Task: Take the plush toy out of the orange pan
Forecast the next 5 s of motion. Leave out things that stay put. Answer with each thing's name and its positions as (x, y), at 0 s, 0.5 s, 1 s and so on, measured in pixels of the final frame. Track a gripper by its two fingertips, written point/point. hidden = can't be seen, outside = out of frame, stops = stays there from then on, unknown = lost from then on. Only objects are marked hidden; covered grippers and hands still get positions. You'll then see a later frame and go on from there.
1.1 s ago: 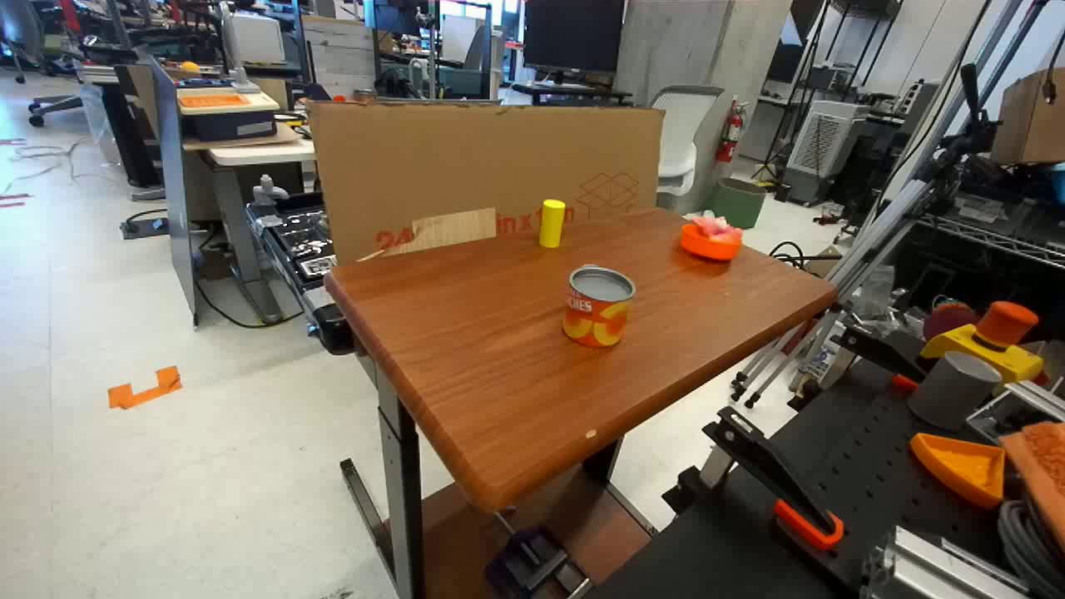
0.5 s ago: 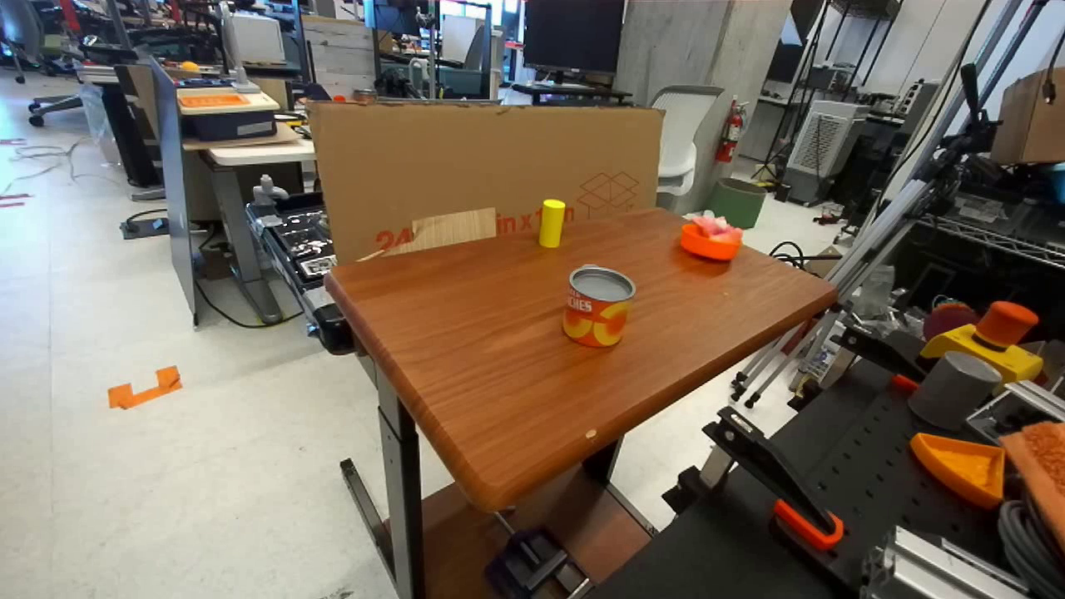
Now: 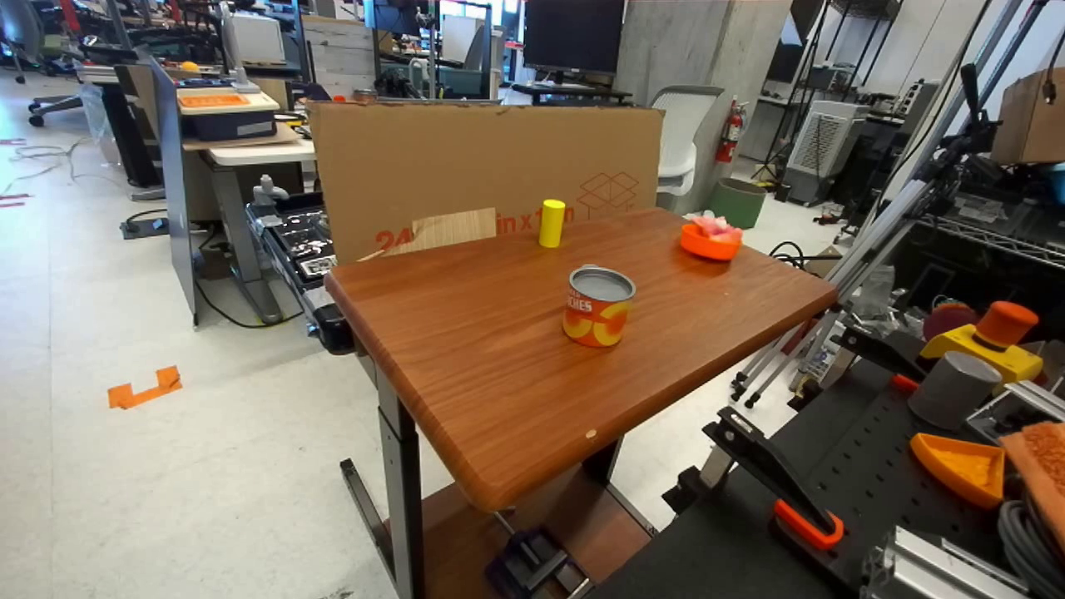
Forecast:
pink plush toy: (712, 228) (712, 228) (712, 228) (712, 228) (712, 228) (713, 228) (714, 230) (717, 228) (731, 222) (732, 239) (717, 288)
gripper: outside (936, 75)/(866, 64) (814, 126)/(755, 117) (760, 180)/(705, 168) (753, 223)/(700, 215) (747, 233)/(701, 227) (731, 236)/(713, 234) (730, 239)/(720, 238) (745, 211)/(735, 210) (762, 244)/(752, 242) (727, 299)/(713, 298)

